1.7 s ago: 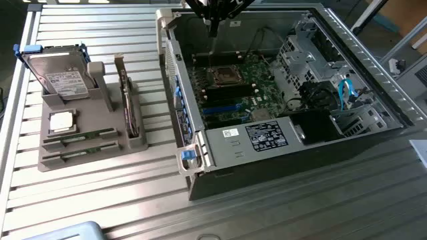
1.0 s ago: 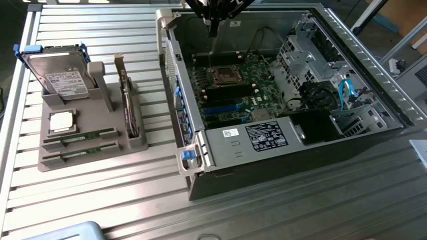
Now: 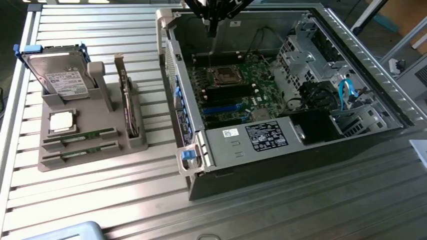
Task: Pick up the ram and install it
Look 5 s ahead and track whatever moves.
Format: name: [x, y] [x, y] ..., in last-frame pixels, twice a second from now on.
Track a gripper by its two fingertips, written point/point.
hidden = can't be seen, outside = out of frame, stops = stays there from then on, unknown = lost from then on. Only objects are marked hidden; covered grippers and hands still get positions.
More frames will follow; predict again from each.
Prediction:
gripper: [212, 33]/[212, 33] [210, 33]/[210, 33] [208, 33]/[208, 33] [206, 33]/[206, 33] [202, 34]/[202, 34] [199, 34]/[199, 34] [195, 34]/[195, 34] [192, 34]/[192, 34] [189, 34]/[188, 34] [185, 35]/[185, 35] [182, 35]/[182, 35]

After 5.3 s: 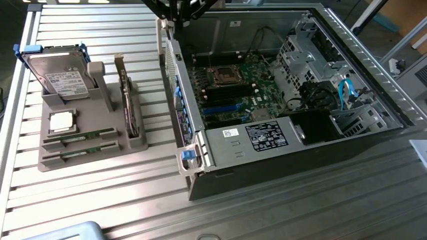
gripper: [180, 35]/[180, 35] [177, 35]/[177, 35] [175, 35]/[175, 35] [172, 35]/[172, 35] [169, 35]/[169, 35] [165, 36]/[165, 36] [162, 36]/[162, 36] [158, 36]/[158, 36] [153, 36]/[153, 36] [149, 36]/[149, 36] [145, 37]/[145, 37]

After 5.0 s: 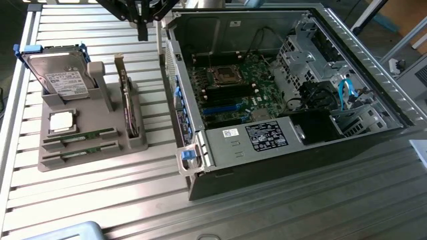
gripper: [145, 37]/[145, 37] [140, 37]/[140, 37] [135, 37]/[135, 37] [131, 37]/[131, 37] [125, 38]/[125, 38] [120, 38]/[120, 38] [115, 38]/[114, 38] [109, 39]/[109, 39] [103, 39]/[103, 39] [97, 39]/[97, 39] [92, 40]/[92, 40]

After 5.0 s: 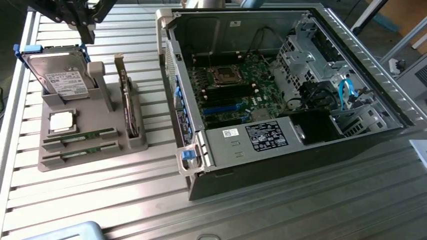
gripper: [92, 40]/[92, 40] [85, 40]/[85, 40] [79, 40]/[79, 40] [74, 41]/[73, 41] [68, 41]/[68, 41] stops

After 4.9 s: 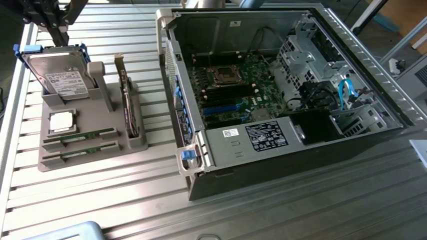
gripper: [65, 42]/[65, 42] [65, 42]/[65, 42] [65, 43]/[65, 43] [65, 44]/[65, 44] [65, 46]/[65, 46] [65, 48]/[64, 48] [64, 49]/[64, 49] [64, 51]/[64, 51] [64, 54]/[64, 54] [64, 57]/[64, 57] [64, 59]/[63, 59]

